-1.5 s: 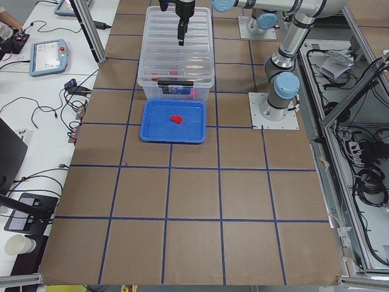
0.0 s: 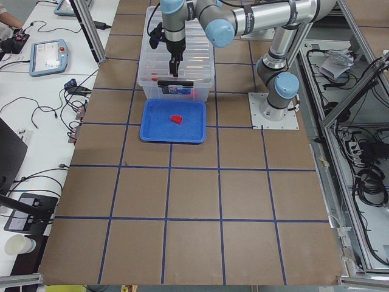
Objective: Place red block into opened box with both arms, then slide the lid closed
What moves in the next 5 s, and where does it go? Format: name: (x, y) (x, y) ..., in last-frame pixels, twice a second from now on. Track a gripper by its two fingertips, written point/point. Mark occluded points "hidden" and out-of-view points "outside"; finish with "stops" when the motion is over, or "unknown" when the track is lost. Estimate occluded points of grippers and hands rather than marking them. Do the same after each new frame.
red block: (176, 119) (176, 119) (176, 119) (176, 119) (176, 119) (174, 117) (172, 114) (171, 89) (172, 67) (176, 63) (176, 69)
clear ribbed plastic lid: (177, 43) (177, 43) (177, 43) (177, 43) (177, 43) (177, 37) (177, 31) (178, 25) (178, 21) stops
robot's left gripper: (176, 77)/(180, 62) (173, 116)/(179, 100) (176, 124)/(181, 109) (175, 125)/(180, 112) (177, 125)/(182, 112) (178, 123)/(180, 117) (173, 118)/(175, 113) (172, 95)/(174, 90) (176, 69)/(177, 64) (179, 66)/(179, 61) (179, 75)/(179, 70)
robot's right gripper: outside (175, 9)/(176, 0) (171, 8)/outside (172, 9)/(174, 1) (172, 11)/(174, 2) (172, 8)/(173, 0) (172, 2)/outside outside outside stops

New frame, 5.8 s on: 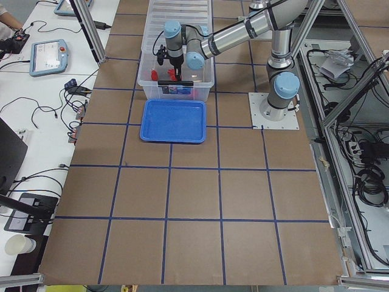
clear ribbed plastic lid: (178, 19) (178, 19) (178, 19) (178, 19) (178, 19) (178, 19) (178, 19) (178, 20) (178, 21) (178, 24) (178, 28)
robot's left gripper: (180, 81)/(180, 76) (179, 83)/(179, 79) (174, 81)/(174, 69) (169, 64)/(170, 52) (176, 46)/(176, 34) (180, 47)/(181, 35) stops
robot's right gripper: outside outside outside outside outside outside outside outside outside outside (176, 1)/outside

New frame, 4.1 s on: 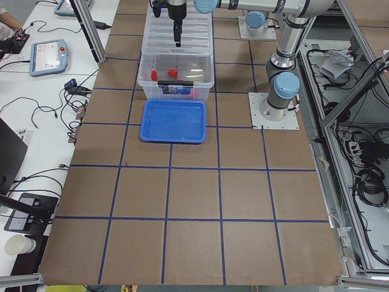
clear ribbed plastic lid: (178, 21) (178, 25) (178, 30) (177, 34) (177, 38) (177, 40) stops
robot's right gripper: outside outside (176, 2)/outside (175, 6)/outside (175, 8)/(178, 0) (175, 9)/(178, 1) (175, 9)/(178, 1) (175, 1)/outside outside outside outside

